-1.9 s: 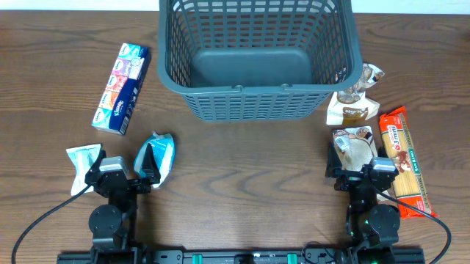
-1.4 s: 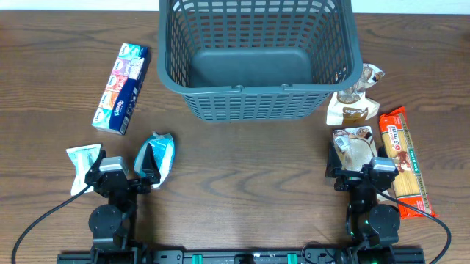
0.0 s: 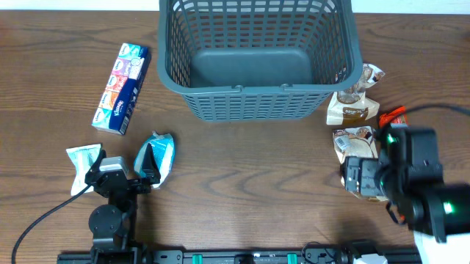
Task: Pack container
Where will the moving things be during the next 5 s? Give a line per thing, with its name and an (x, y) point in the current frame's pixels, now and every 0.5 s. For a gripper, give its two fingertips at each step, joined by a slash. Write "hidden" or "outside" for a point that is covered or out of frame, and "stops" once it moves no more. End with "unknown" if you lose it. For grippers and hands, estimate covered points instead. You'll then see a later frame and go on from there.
beige and brown snack pouch: (361, 164) (361, 164) (361, 164) (361, 164) (359, 164) (357, 163) (359, 161) (362, 161) (376, 156) (389, 124) (376, 51)
robot's right gripper: (350, 165)/(396, 168) (345, 158)/(389, 157) (350, 151)/(390, 155) (345, 146)/(382, 152) (337, 148)/(371, 153) (343, 144)/(362, 147) (355, 146)/(356, 146) (357, 150)/(357, 150) (379, 128)/(380, 128) (424, 91)/(424, 91) (366, 10)/(367, 10)

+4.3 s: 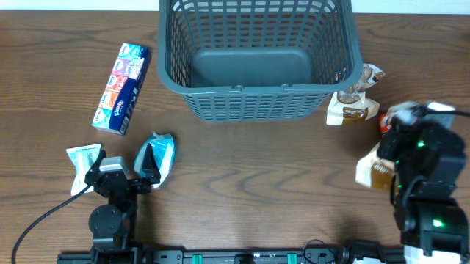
beige and brown snack pouch: (393, 148) (380, 76) (326, 50) (295, 51) (283, 56) (270, 64) (256, 71) stops
robot's left gripper: (106, 152)/(146, 147) (106, 152)/(146, 147) (106, 152)/(146, 147) (106, 152)/(146, 147) (106, 152)/(146, 147) (106, 152)/(146, 147) (106, 152)/(146, 147) (104, 154)/(144, 148) (95, 136)/(138, 129) stops
robot's right gripper: (409, 117)/(409, 117) (402, 30)/(402, 30) (298, 6)/(298, 6) (269, 36)/(269, 35) (264, 46)/(264, 46) (256, 65)/(266, 45) (257, 64)/(274, 30) (350, 21)/outside (402, 65)/(446, 62) (383, 87)/(416, 87) (366, 83)/(397, 81)

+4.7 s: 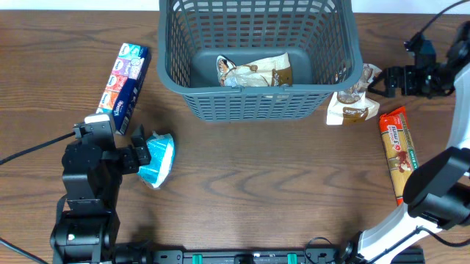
beige and brown snack pouch: (355, 95) (355, 95) (355, 96) (356, 97) (357, 98) (352, 96) (352, 93) (370, 73) (408, 28) (360, 16) (280, 30)
robot's right gripper: (374, 86)/(406, 86) (359, 84)/(390, 80) (348, 91)/(377, 87) (340, 91)/(367, 84) (336, 93)/(359, 86) (347, 90)/(348, 89) (347, 89)/(347, 89) (374, 67)/(374, 67) (437, 7)/(437, 7) outside (267, 38)/(267, 38)

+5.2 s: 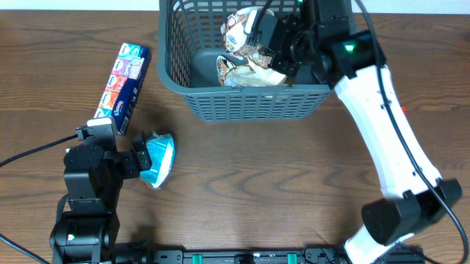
beige and brown snack pouch: (253, 38) (253, 57) (256, 69) stops
robot's right gripper: (264, 46)/(264, 46) (266, 53)/(271, 42) (273, 45)/(286, 21) (464, 33)/outside (438, 108)/(469, 119) (405, 153)/(435, 164) (409, 144)/(438, 148) (392, 148)/(418, 145) (404, 149)/(430, 147) (391, 165)/(415, 163) (390, 165)/(415, 163)

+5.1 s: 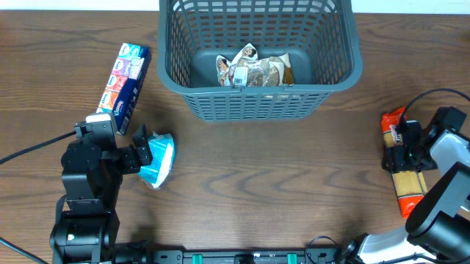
orange spaghetti packet: (406, 162) (407, 162) (414, 148) (425, 127) (437, 89) (407, 24) (308, 15) (276, 35) (273, 49) (261, 89) (261, 97)
robot's right gripper: (390, 165)/(415, 163) (403, 163)/(408, 163) (407, 161)/(408, 161) (410, 146)/(410, 146) (445, 87)/(445, 87) outside (298, 3)/(298, 3) (277, 31)/(277, 31) (275, 49)/(275, 49) (270, 51)/(278, 36) outside

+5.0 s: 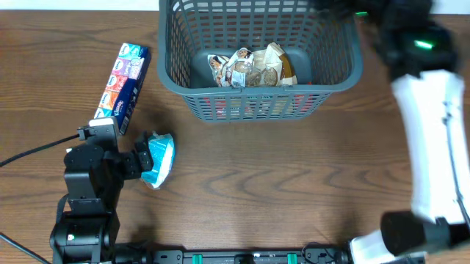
blue and white soft packet: (155, 160) (155, 160) (155, 160) (155, 160) (155, 160) (155, 160) (155, 160) (156, 161) (155, 158) (153, 157) (147, 147)
robot's left gripper: (99, 141)/(142, 136) (96, 138)/(140, 133) (112, 135)/(155, 136) (128, 146)/(167, 153) (129, 139)/(168, 147) (127, 153)/(165, 157) (131, 158)/(166, 159) (140, 161)/(173, 163) (153, 159)/(162, 160) (152, 160)/(159, 161) (140, 139)/(146, 139)
robot's right gripper: outside (412, 50)/(455, 68) (370, 101)/(403, 119) (366, 103)/(397, 120) (367, 99)/(399, 115) stops

